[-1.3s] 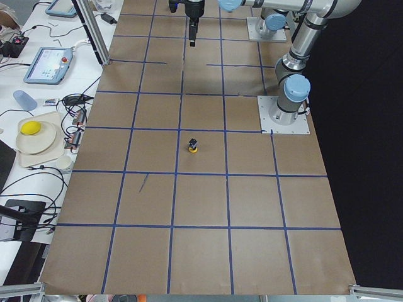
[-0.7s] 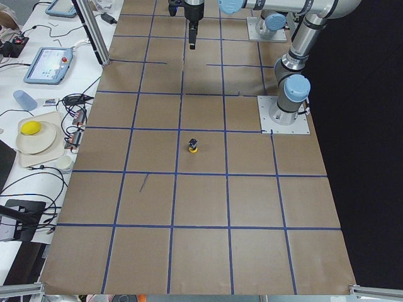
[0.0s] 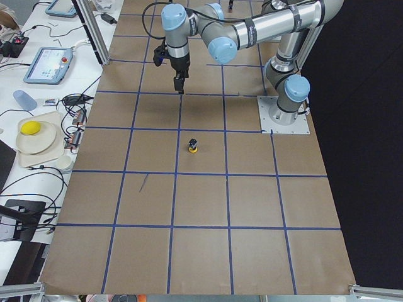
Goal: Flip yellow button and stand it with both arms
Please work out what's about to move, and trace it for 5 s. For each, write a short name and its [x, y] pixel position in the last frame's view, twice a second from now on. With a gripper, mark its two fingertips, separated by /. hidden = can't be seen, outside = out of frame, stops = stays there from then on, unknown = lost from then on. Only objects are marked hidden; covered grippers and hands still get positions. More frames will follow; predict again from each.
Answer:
yellow and black push button: [193, 145] [193, 145] [193, 145] [193, 145] [191, 144] [191, 128] [193, 89] [194, 65] hidden hidden hidden
robot's left gripper: [182, 94]/[186, 80] [181, 130]/[189, 115] [187, 147]/[195, 133] [189, 151]/[197, 137] [191, 149]/[195, 142] [186, 137]/[190, 131] [189, 98]/[192, 91] [196, 46]/[198, 38] [206, 8]/outside outside outside

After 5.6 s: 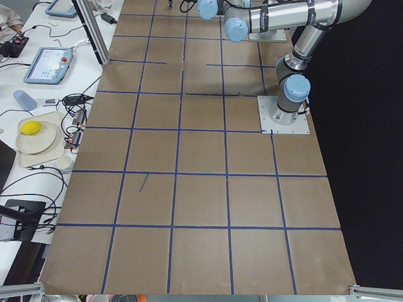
robot's left gripper: outside outside outside outside outside outside outside [200, 5]/outside [193, 33]/[191, 13] [181, 52]/[179, 36] [187, 48]/[188, 36]
robot's right gripper: outside outside outside outside outside outside outside outside outside outside [207, 0]/outside

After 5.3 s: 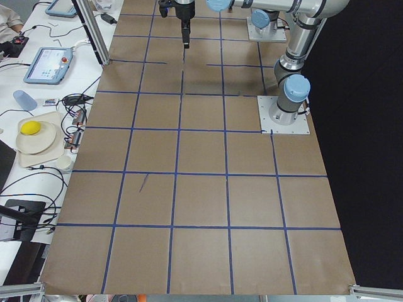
robot's right gripper: outside outside outside [203, 0]/outside [202, 2]/[197, 1] [205, 2]/[197, 0] outside outside outside outside outside

